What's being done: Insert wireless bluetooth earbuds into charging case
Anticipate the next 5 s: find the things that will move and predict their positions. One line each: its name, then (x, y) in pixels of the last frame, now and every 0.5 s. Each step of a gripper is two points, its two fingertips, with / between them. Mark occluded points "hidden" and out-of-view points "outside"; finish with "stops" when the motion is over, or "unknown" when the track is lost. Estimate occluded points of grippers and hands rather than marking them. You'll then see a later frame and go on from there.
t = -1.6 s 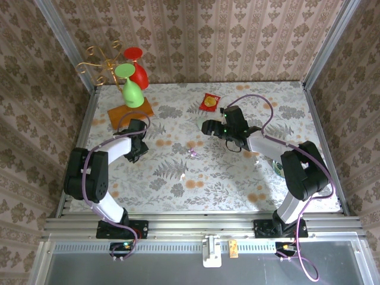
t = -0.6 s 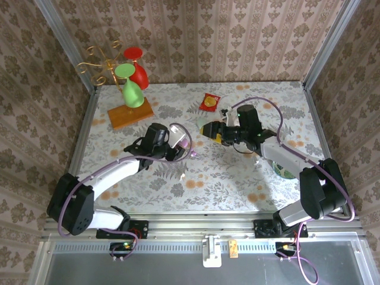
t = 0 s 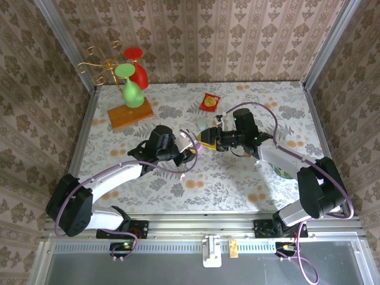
purple charging case: (197, 146) (199, 141) (201, 136) (203, 132) (201, 131) (201, 130) (201, 129) (201, 130) (201, 132) (200, 136) (200, 138)
left gripper: (192, 142)/(197, 151) (191, 137)/(199, 149) (191, 132)/(201, 148) (191, 127)/(203, 145) (195, 125)/(205, 141) (197, 123)/(207, 138) (197, 124)/(206, 137) (196, 125)/(205, 136) (194, 127)/(204, 139) (194, 131)/(203, 143) (193, 133)/(203, 146)
right gripper: (197, 137)/(198, 141) (200, 134)/(201, 140) (203, 131)/(204, 139) (206, 129)/(206, 137) (204, 128)/(206, 136) (203, 127)/(205, 135) (203, 126)/(205, 134) (206, 127)/(207, 132) (210, 129)/(208, 134) (210, 131)/(203, 143) (211, 129)/(201, 141)

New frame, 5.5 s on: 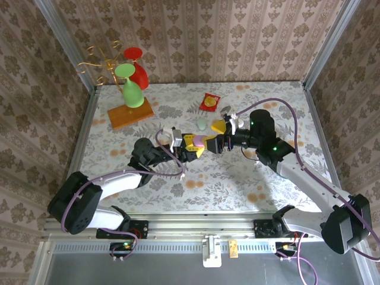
purple charging case: (200, 141) (200, 140) (200, 140) (200, 139) (199, 138) (197, 135) (185, 122) (171, 109) (171, 111) stops
left gripper: (195, 135)/(204, 147) (195, 135)/(204, 147) (195, 135)/(204, 147) (194, 135)/(203, 147) (193, 135)/(203, 147) (191, 133)/(201, 144) (179, 122)/(190, 131) (166, 110)/(178, 116) (166, 112)/(178, 119) stops
right gripper: (211, 126)/(202, 139) (211, 127)/(202, 140) (211, 128)/(202, 143) (211, 125)/(201, 139) (212, 123)/(201, 134) (213, 121)/(201, 131) (213, 122)/(205, 133) (208, 128)/(207, 134) (198, 139)/(199, 143) (190, 147)/(192, 151) (190, 147)/(193, 151)

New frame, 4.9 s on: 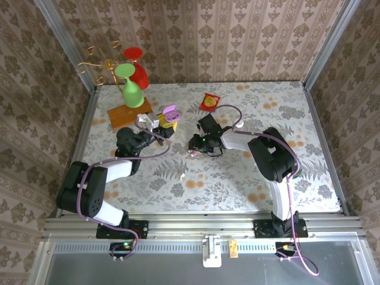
purple charging case: (172, 113) (172, 113) (172, 114) (172, 115) (176, 118) (182, 122) (189, 125) (191, 126) (193, 127) (193, 126) hidden
left gripper: (166, 115)/(178, 121) (166, 115)/(178, 121) (166, 115)/(178, 121) (167, 116)/(178, 122) (170, 119)/(182, 126) (176, 122)/(187, 129) (183, 124)/(193, 133) (185, 125)/(195, 135) (187, 125)/(197, 134) stops
right gripper: (190, 147)/(193, 151) (189, 148)/(192, 151) (191, 149)/(193, 151) (199, 147)/(202, 149) (216, 148)/(219, 150) (213, 144)/(215, 146) (206, 136)/(208, 139) (197, 128)/(198, 131) (192, 125)/(193, 128) stops

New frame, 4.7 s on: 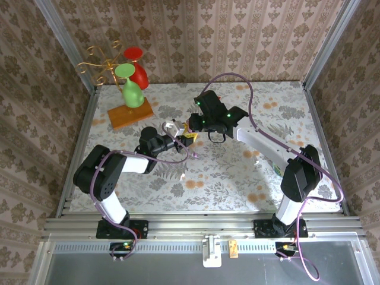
purple charging case: (194, 126) hidden hidden hidden hidden (181, 117) (180, 118) (180, 119) (181, 120) (179, 119) (177, 118)
left gripper: (188, 124)/(198, 133) (188, 124)/(198, 133) (188, 124)/(198, 133) (188, 124)/(198, 133) (183, 121)/(194, 130) (175, 117)/(186, 125) (175, 118)/(186, 125) (175, 119)/(186, 127) (175, 120)/(187, 127) (174, 119)/(185, 126) (172, 118)/(183, 126)
right gripper: (189, 125)/(191, 128) (189, 125)/(190, 128) (189, 125)/(190, 128) (188, 126)/(190, 129) (193, 132)/(195, 136) (202, 142)/(203, 146) (189, 144)/(191, 148) (189, 150)/(193, 153) (192, 156)/(196, 160) (188, 154)/(193, 158) (189, 154)/(193, 158)

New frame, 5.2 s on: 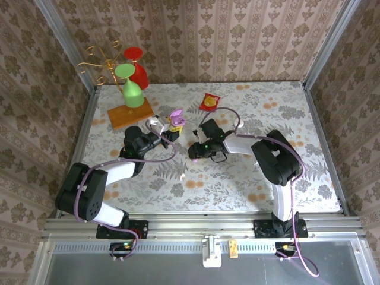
purple charging case: (177, 118) (170, 117) (163, 115) (159, 115) (159, 115) (161, 116) (169, 120) (179, 127) (183, 131) stops
purple earbud: (175, 122) (168, 120) (161, 119) (157, 118) (157, 118) (159, 119) (167, 123) (177, 130) (180, 133) stops
purple earbud: (195, 160) hidden hidden hidden hidden hidden hidden (189, 131) (187, 132) stops
left gripper: (172, 118)/(183, 126) (165, 117)/(176, 125) (159, 117)/(170, 123) (155, 116)/(166, 122) (155, 117)/(166, 123) (156, 117)/(167, 123) (164, 120)/(175, 128) (174, 126)/(184, 136) (177, 129)/(187, 140) stops
right gripper: (191, 157)/(195, 160) (182, 154)/(185, 157) (173, 150)/(175, 153) (167, 148)/(168, 151) (165, 149)/(166, 152) (166, 149)/(167, 152) (187, 146)/(189, 149) (193, 134)/(193, 137) (187, 131)/(187, 134) stops

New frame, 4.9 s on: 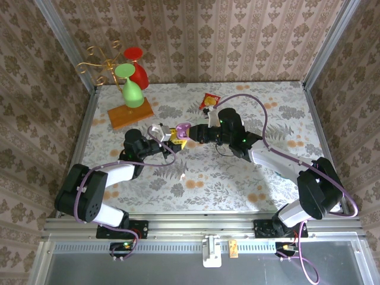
purple charging case: (184, 131) (182, 129) (185, 131) (189, 135) (188, 133) (187, 131) (185, 132) (183, 135) (180, 137) stops
purple earbud: (187, 132) (185, 131) (188, 133) (193, 137) hidden hidden hidden hidden hidden hidden hidden
left gripper: (177, 129)/(187, 140) (176, 127)/(186, 138) (179, 129)/(189, 140) (183, 132)/(193, 143) (183, 129)/(193, 140) (183, 126)/(192, 136) (179, 130)/(190, 140) (175, 136)/(186, 145) (171, 141)/(182, 151) (172, 142)/(184, 151) (175, 142)/(187, 151)
right gripper: (186, 131)/(187, 134) (188, 129)/(188, 134) (198, 126)/(198, 131) (186, 119)/(187, 123) (187, 123)/(188, 127) (187, 127)/(188, 131) (185, 128)/(186, 132) (182, 129)/(184, 134) (180, 130)/(182, 135) (194, 128)/(196, 132) (211, 126)/(215, 129)

